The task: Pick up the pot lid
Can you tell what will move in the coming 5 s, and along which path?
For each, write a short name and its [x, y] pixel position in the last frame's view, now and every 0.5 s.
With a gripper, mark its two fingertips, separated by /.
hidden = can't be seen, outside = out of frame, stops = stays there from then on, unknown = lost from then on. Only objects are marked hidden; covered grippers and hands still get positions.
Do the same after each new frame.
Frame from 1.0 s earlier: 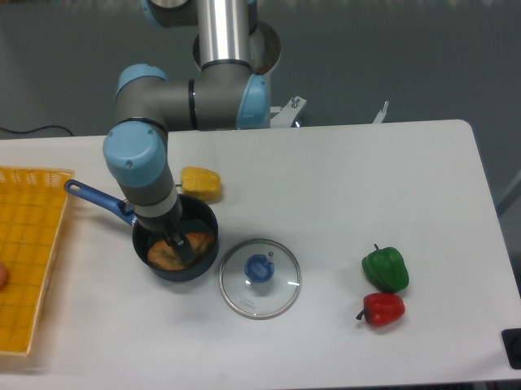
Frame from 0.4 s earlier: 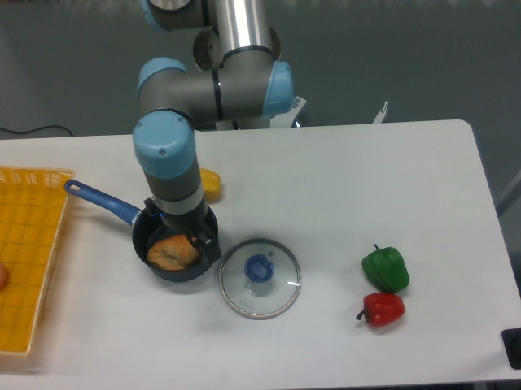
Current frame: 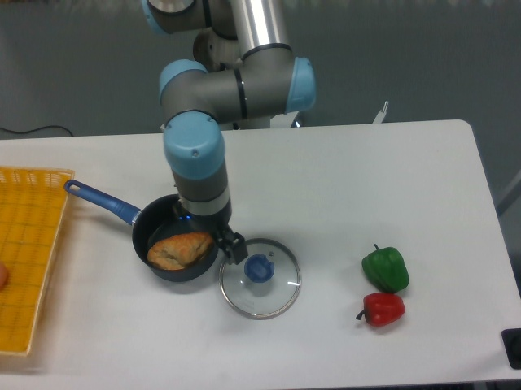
gripper: [230, 260]/[200, 229] [259, 262]/[223, 236] [277, 266]/[240, 243] [290, 278]/[253, 255] [285, 281]/[250, 258] [282, 280]/[247, 257] [279, 282]/[244, 259] [276, 282]/[241, 259] [276, 281]/[242, 259] [268, 277]/[249, 264] [269, 274]/[253, 263]

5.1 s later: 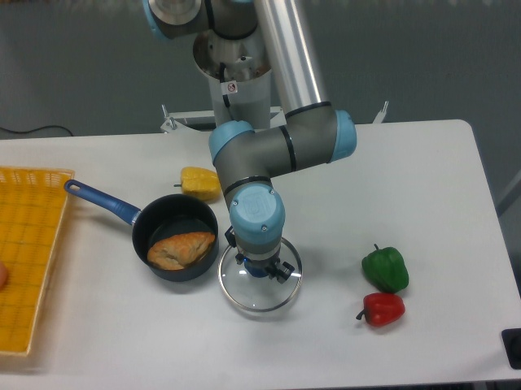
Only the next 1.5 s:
glass pot lid with blue knob: [260, 271] [263, 263] [259, 259] [256, 256]
gripper: [268, 272]/[252, 260] [272, 263]/[256, 249] [267, 257]/[251, 243] [264, 254]/[249, 239]

